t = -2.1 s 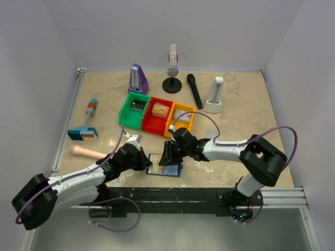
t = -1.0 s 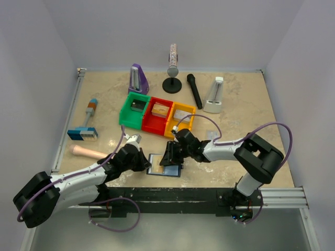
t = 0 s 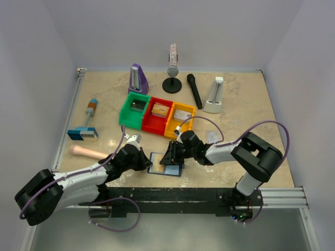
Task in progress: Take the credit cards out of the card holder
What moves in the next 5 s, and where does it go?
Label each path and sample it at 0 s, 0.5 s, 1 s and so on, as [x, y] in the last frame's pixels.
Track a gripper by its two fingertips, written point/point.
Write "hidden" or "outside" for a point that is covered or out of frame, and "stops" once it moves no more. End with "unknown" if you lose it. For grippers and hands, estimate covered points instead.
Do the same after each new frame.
gold credit card: [159, 163] [159, 163] [160, 162] [160, 162] [161, 162] [162, 162] [163, 162] [165, 162] [166, 162] [167, 162] [173, 160]
robot's right gripper: [160, 163]/[163, 164] [159, 162]/[162, 163] [157, 161]/[160, 162] [156, 161]/[159, 162] [157, 162]/[161, 163] [158, 161]/[161, 162] [160, 162]/[163, 162] [162, 162]/[165, 162] [164, 162]/[166, 162] [167, 163]/[167, 163] [174, 162]/[174, 162]

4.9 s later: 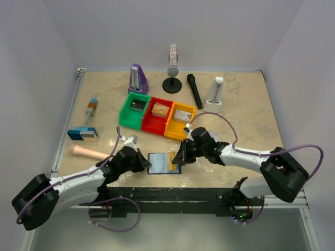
gold credit card: [172, 161] [188, 153] [204, 148] [211, 143] [212, 140] [211, 134] [207, 122] [206, 129] [205, 136] [201, 146] [197, 153]
robot's left gripper: [150, 164]/[150, 164] [146, 164]/[151, 164] [145, 165]/[150, 164] [144, 164]/[148, 163] [144, 165]/[148, 164] [147, 168]/[150, 167] [144, 166]/[147, 166] [143, 168]/[146, 168] [143, 168]/[146, 168] stops
robot's right gripper: [173, 162]/[173, 162] [189, 153]/[189, 153] [203, 151]/[203, 151] [217, 141]/[217, 141] [217, 139]/[217, 139] [211, 129]/[211, 129] [208, 121]/[208, 121] [212, 118]/[212, 118] [209, 125]/[209, 125] [203, 148]/[203, 148] [198, 155]/[198, 155]

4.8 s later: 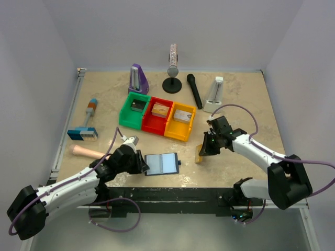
gold credit card: [199, 154] [193, 151] [194, 149] [192, 151] [190, 151] hidden hidden hidden hidden hidden hidden
robot's left gripper: [145, 167]/[148, 167] [145, 168]/[148, 168] [145, 169]/[148, 169] [145, 169]/[148, 169] [144, 169]/[147, 169] [136, 165]/[147, 162] [137, 165]/[146, 162] [139, 165]/[147, 164] [141, 165]/[149, 164] [142, 166]/[150, 165] [146, 166]/[154, 165]
robot's right gripper: [200, 154]/[200, 154] [194, 151]/[194, 151] [195, 148]/[196, 148] [196, 148]/[199, 149] [196, 147]/[201, 147] [184, 155]/[201, 151] [173, 163]/[188, 157] [180, 164]/[186, 161] [180, 164]/[182, 163] [181, 166]/[181, 166] [180, 166]/[180, 166]

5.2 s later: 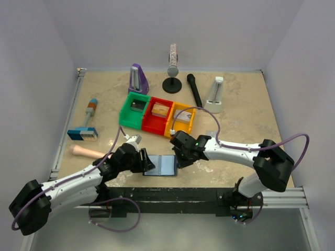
robot's left gripper: [147, 166]/[154, 166] [147, 166]/[154, 166] [148, 167]/[155, 167] [154, 166]/[161, 166] [162, 166]/[168, 167] [150, 162]/[157, 163] [145, 165]/[153, 165] [145, 166]/[153, 166] [147, 167]/[155, 167] [151, 167]/[159, 167] [151, 166]/[158, 166]

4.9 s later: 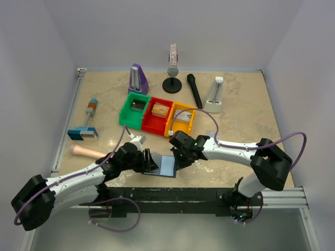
robot's left gripper: [150, 166]/[158, 167] [154, 165]/[161, 166] [161, 165]/[168, 166] [163, 166]/[170, 167] [165, 159]/[172, 161] [148, 161]/[155, 162] [144, 161]/[151, 162] [143, 163]/[149, 163] [147, 166]/[148, 166] stops
robot's right gripper: [178, 168]/[178, 168] [178, 168]/[178, 168] [177, 169]/[184, 167] [180, 166]/[187, 164] [180, 164]/[186, 162] [168, 157]/[175, 155] [164, 156]/[178, 156] [154, 157]/[165, 156] [154, 164]/[158, 164] [156, 164]/[159, 164] [157, 163]/[160, 163]

